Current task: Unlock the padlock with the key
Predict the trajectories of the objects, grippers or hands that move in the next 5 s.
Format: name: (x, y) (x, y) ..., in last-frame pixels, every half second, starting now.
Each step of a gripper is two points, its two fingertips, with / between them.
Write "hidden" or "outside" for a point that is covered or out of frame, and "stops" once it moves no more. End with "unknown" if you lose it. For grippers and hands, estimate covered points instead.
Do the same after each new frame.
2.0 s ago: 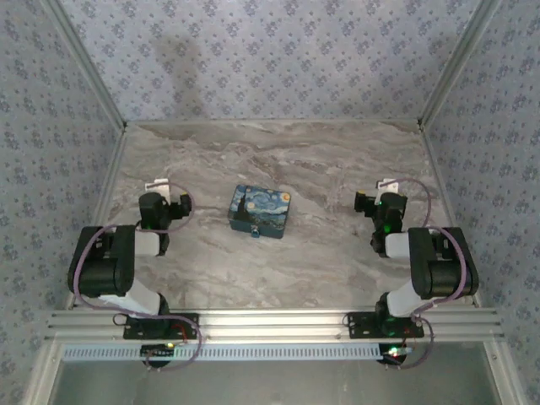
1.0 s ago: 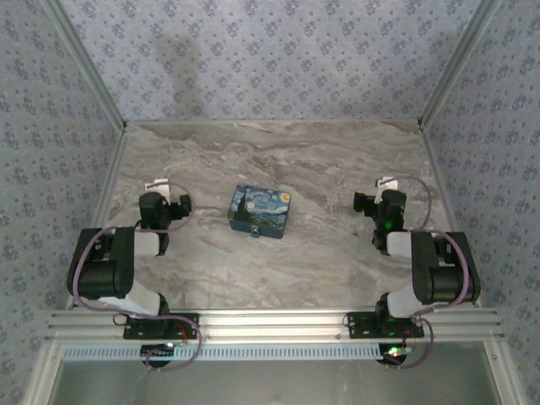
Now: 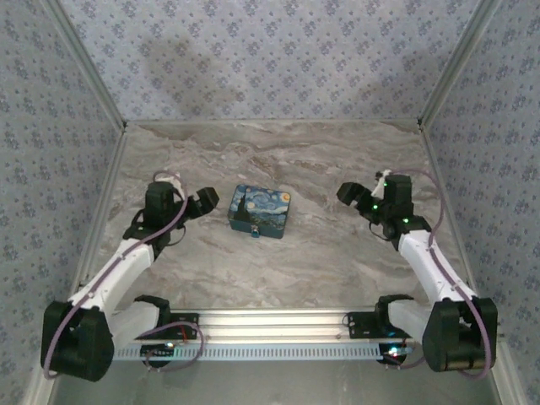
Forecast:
blue Starry Night tin box: (259, 211) (262, 211) (273, 209) (282, 206) stops
small blue padlock: (255, 233) (257, 233) (267, 231) (279, 229) stops
small silver key: (354, 232) (354, 232) (354, 232) (354, 232) (354, 232) (354, 232) hidden hidden hidden hidden (326, 177)
robot's left gripper: (194, 202)/(214, 193) (223, 214)/(244, 207) (250, 213)/(269, 210) (256, 207)/(275, 203) (247, 208)/(268, 203) (239, 229)/(261, 226) (241, 234)/(262, 231) (241, 237)/(262, 233) (246, 241)/(267, 238) (248, 238)/(269, 235) (242, 208)/(262, 203)
robot's right gripper: (340, 190)/(358, 203) (308, 212)/(328, 221) (293, 207)/(308, 214) (295, 198)/(311, 206) (308, 198)/(326, 205) (344, 219)/(361, 225) (349, 231)/(359, 234) (350, 230)/(358, 234) (353, 229)/(354, 230) (354, 218)/(355, 218) (333, 184)/(334, 184)

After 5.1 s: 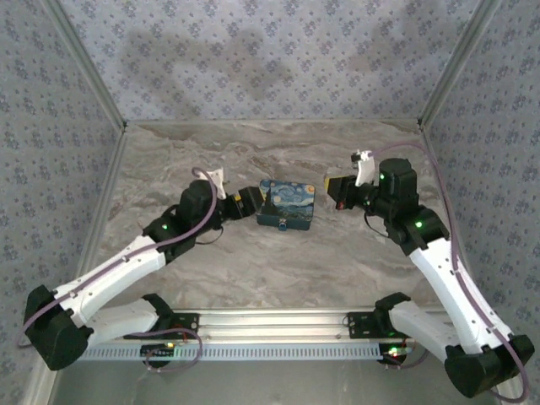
small silver key: (326, 177) (304, 186) (296, 193) (294, 194) (295, 190) (294, 186) (293, 183) (295, 180) stops
robot's left gripper: (242, 199)/(261, 193) (263, 176)/(274, 172) (288, 182)/(295, 180) (293, 185)/(297, 184) (296, 183)/(296, 183) (289, 177)/(289, 177) (289, 173)/(289, 173) (292, 172)/(292, 172) (295, 169)/(295, 169) (296, 170)/(296, 170) (288, 171)/(296, 170)
robot's right gripper: (326, 181)/(327, 181) (304, 191)/(305, 191) (295, 201)/(296, 200) (295, 201)/(295, 200) (295, 202)/(300, 196) (307, 188)/(315, 185) (302, 182)/(306, 181) (303, 176)/(307, 177) (295, 180)/(297, 180) (294, 181)/(294, 181) (297, 184)/(297, 184)

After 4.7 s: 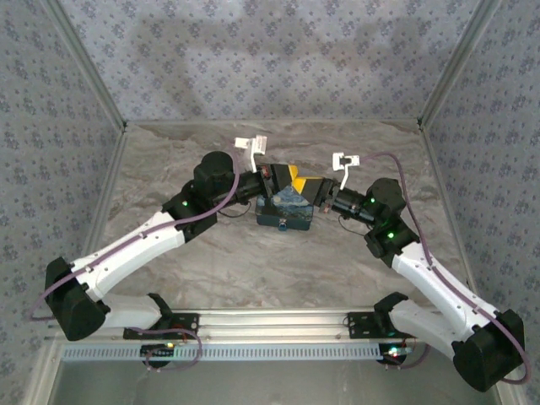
robot's left gripper: (296, 170)/(296, 170) (282, 171)/(291, 170) (266, 179)/(280, 174) (281, 176)/(294, 170) (299, 175)/(308, 170) (304, 172)/(305, 172) (302, 169)/(302, 169) (287, 167)/(287, 167) (294, 167)/(294, 167) (300, 167)/(300, 167) (299, 167)/(299, 167)
robot's right gripper: (294, 181)/(294, 181) (300, 183)/(300, 183) (303, 185)/(303, 185) (304, 180)/(305, 180) (303, 182)/(303, 181) (305, 181)/(306, 180) (302, 186)/(312, 179) (324, 179)/(335, 175) (303, 177)/(307, 176) (303, 173)/(304, 173) (300, 177)/(301, 176)

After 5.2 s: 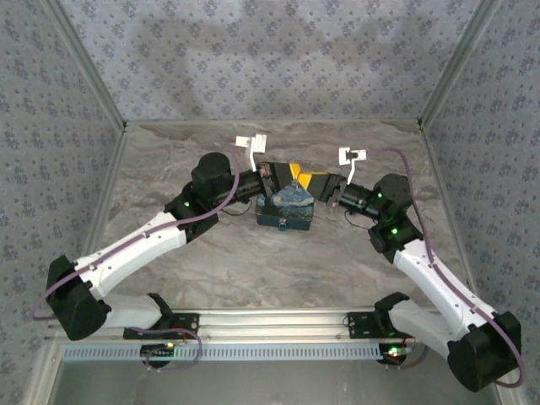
small silver key: (299, 175) (296, 175) (295, 175) (297, 176) (298, 176) (306, 175) (316, 173) hidden hidden hidden hidden
robot's left gripper: (299, 167)/(299, 167) (293, 166)/(298, 166) (289, 164)/(294, 164) (297, 169)/(297, 169) (298, 168)/(298, 168) (291, 170)/(301, 170) (264, 200)/(277, 198) (270, 205)/(291, 203) (262, 231)/(285, 231) (272, 224)/(295, 231) (280, 221)/(301, 229)
robot's right gripper: (299, 177)/(299, 177) (299, 178)/(299, 178) (300, 179)/(300, 179) (301, 179)/(301, 179) (301, 180)/(301, 180) (305, 179)/(305, 179) (325, 176)/(325, 176) (323, 177)/(324, 177) (323, 164)/(323, 164) (318, 165)/(318, 165) (312, 169)/(313, 169)

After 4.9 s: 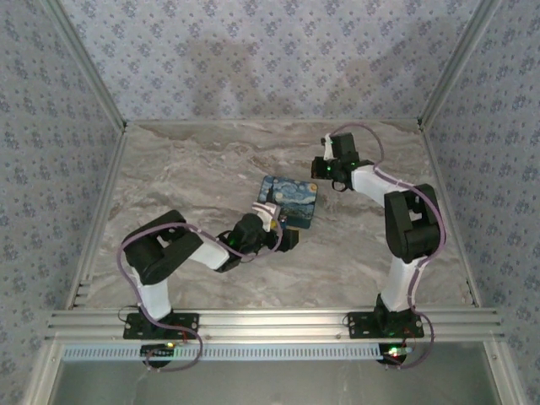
blue Starry Night tin box: (287, 202) (292, 198) (294, 199) (295, 201) (297, 203) (299, 207) (300, 208) (300, 208) (302, 208) (305, 208) (307, 209)
small blue padlock: (283, 224) (291, 220) (293, 221) (293, 222) (294, 224) (297, 228) (299, 230) (300, 231) (301, 230) (305, 230) (306, 231)
robot's left gripper: (276, 224)/(297, 231) (288, 220)/(306, 230) (290, 216)/(306, 225) (291, 220)/(302, 226) (290, 226)/(299, 230) (292, 229)/(301, 233) (297, 233)/(307, 239) (299, 235)/(309, 240) (300, 231)/(313, 236) (303, 232)/(313, 236) (306, 234)/(316, 238)
robot's right gripper: (314, 167)/(314, 167) (308, 171)/(308, 171) (306, 172)/(307, 172) (306, 173)/(306, 173) (304, 177)/(305, 177) stops

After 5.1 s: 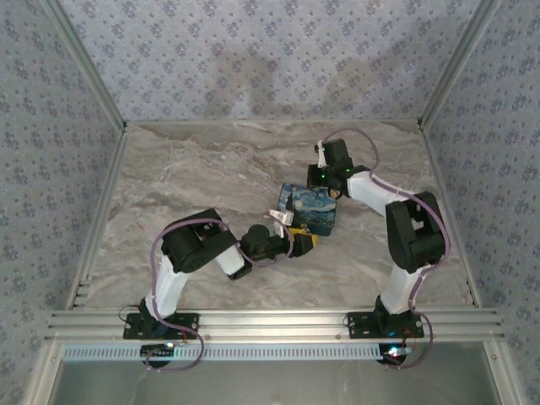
blue Starry Night tin box: (307, 209) (307, 209) (303, 208) (299, 208) (298, 207) (297, 206) (294, 203) (294, 199) stops
small blue padlock: (306, 231) (306, 231) (302, 230) (297, 229) (296, 228) (295, 226) (295, 224) hidden hidden hidden hidden
robot's left gripper: (306, 234)/(316, 238) (305, 234)/(315, 237) (305, 233)/(314, 236) (300, 232)/(306, 233) (299, 233)/(304, 234) (300, 231)/(302, 231) (298, 229)/(300, 229) (299, 224)/(301, 224) (298, 224)/(300, 223) stops
robot's right gripper: (311, 174)/(312, 174) (344, 204)/(344, 204) (335, 209)/(336, 209) (332, 208)/(333, 208) (332, 208)/(332, 208) (330, 207)/(331, 207) (326, 198)/(327, 198) (335, 199)/(335, 199) (339, 207)/(340, 208) (334, 211)/(334, 211) (335, 200)/(335, 200)

